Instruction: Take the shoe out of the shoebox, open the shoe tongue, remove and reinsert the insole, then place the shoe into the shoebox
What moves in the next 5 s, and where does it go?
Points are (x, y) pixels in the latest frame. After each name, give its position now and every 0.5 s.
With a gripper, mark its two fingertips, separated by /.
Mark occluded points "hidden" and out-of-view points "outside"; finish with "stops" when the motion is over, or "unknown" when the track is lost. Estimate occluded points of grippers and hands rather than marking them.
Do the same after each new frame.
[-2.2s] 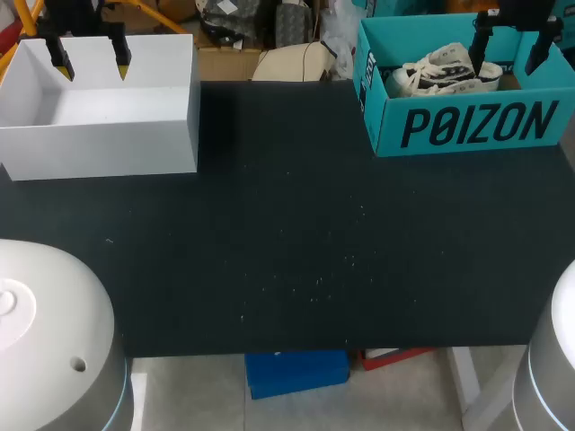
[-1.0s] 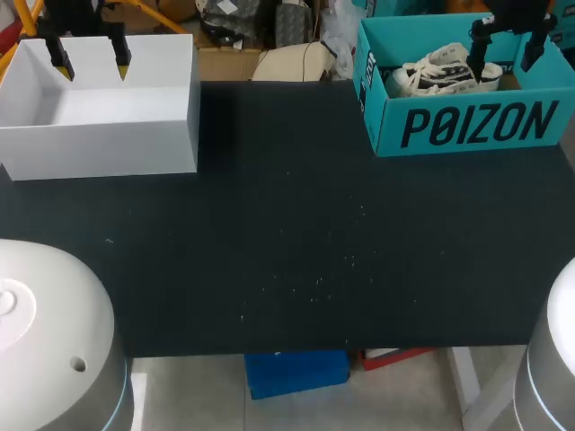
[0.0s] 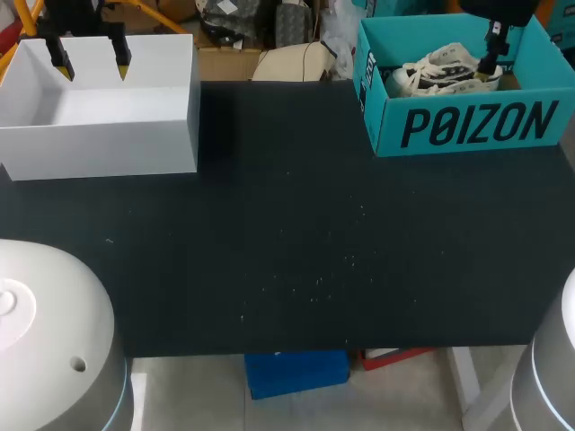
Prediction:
black and white canvas sneaker: (456, 101) (456, 101) (456, 101) (456, 101) (456, 101) (458, 100) (464, 84) (459, 55) (425, 59) (378, 112) (343, 149)
robot's right gripper: (479, 77)/(488, 44) (483, 77)/(481, 53) (469, 72)/(464, 57) (469, 85)/(464, 73) (465, 104)/(461, 95) (462, 105)/(461, 104) (473, 76)/(473, 76) (464, 39)/(464, 39) (429, 20)/(429, 20) (384, 90)/(384, 89) (330, 160)/(330, 160)

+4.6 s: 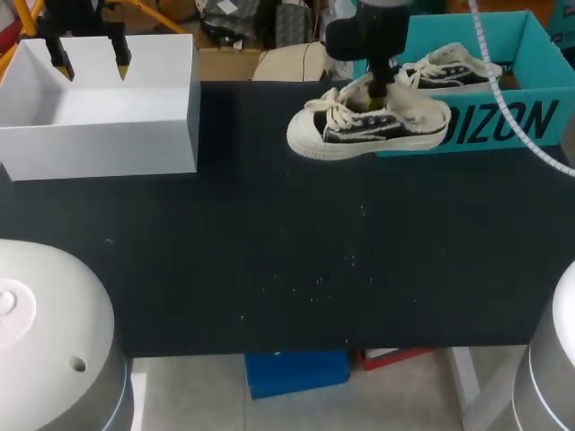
black and white canvas sneaker: (369, 122) (336, 156) (303, 189) (289, 209) stops
robot's right gripper: (373, 106)/(372, 106) (325, 169)/(325, 169) (301, 188)/(301, 187) (291, 189)/(290, 176) (294, 181)/(289, 145) (312, 180)/(307, 144) (313, 181)/(308, 144) (313, 181)/(308, 144) (329, 196)/(325, 159) (338, 204)/(335, 170) (339, 218)/(337, 185)

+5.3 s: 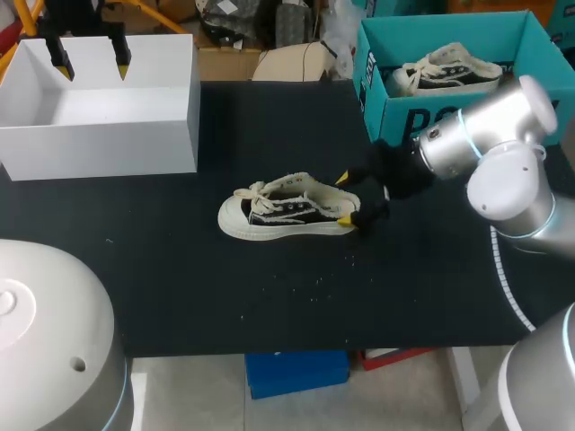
robot's left gripper: (73, 77)/(120, 77) (73, 77)/(120, 77) (73, 77)/(120, 77) (118, 80)/(166, 81) (168, 103)/(215, 106) (169, 99)/(216, 103) (226, 124)/(274, 132) (257, 159)/(304, 165) (272, 178)/(316, 186) (274, 190)/(316, 202) (271, 192)/(312, 207)
robot's right gripper: (337, 224)/(336, 191) (335, 230)/(334, 199) (333, 230)/(332, 203) stops

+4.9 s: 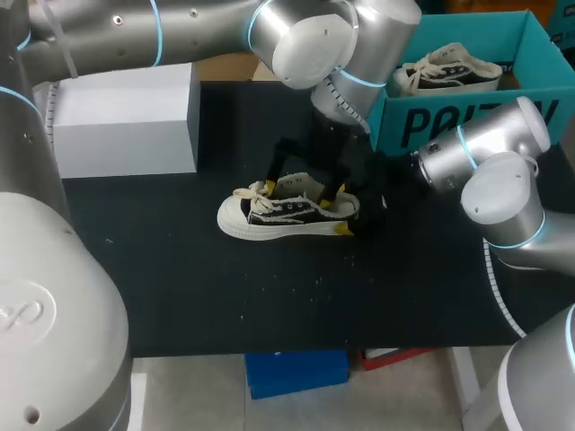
robot's left gripper: (272, 192)/(312, 207) (281, 193)/(300, 203) (298, 197)/(298, 197) (296, 179)/(297, 179) (268, 184)/(269, 184) (250, 190)/(251, 190) (239, 196)/(240, 196) (232, 201)/(233, 201) (226, 183)/(254, 190) (275, 159)/(296, 167) (296, 157)/(296, 157)

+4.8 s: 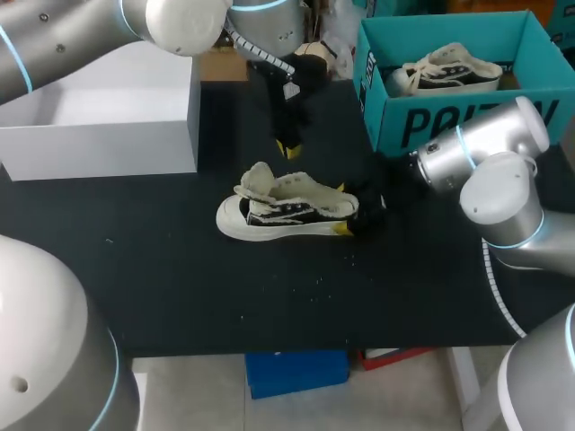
robot's left gripper: (293, 155)/(297, 158) (294, 160)/(294, 160) (298, 175)/(298, 175) (303, 183)/(303, 183) (302, 185)/(302, 185) (300, 191)/(300, 191) (308, 206)/(308, 206) (311, 222)/(311, 222) (312, 228)/(312, 228) (310, 225)/(309, 232) (302, 223)/(302, 230)

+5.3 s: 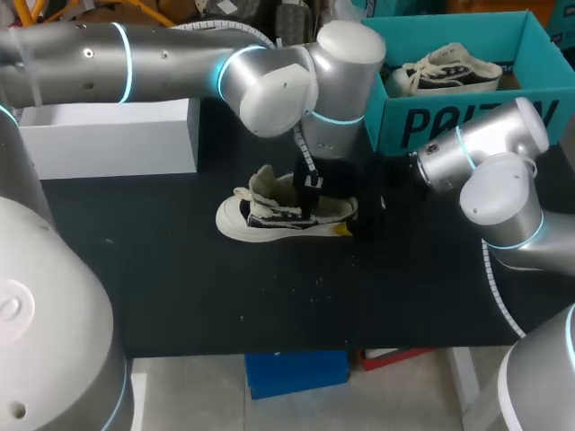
robot's left gripper: (299, 224)/(298, 231) (292, 221)/(291, 229) (286, 215)/(285, 222) (285, 217)/(285, 218) (290, 220)/(290, 220) (294, 217)/(294, 217) (302, 202)/(302, 202) (301, 195)/(301, 195) (301, 192)/(301, 192) (306, 192)/(306, 192) (306, 210)/(306, 210)

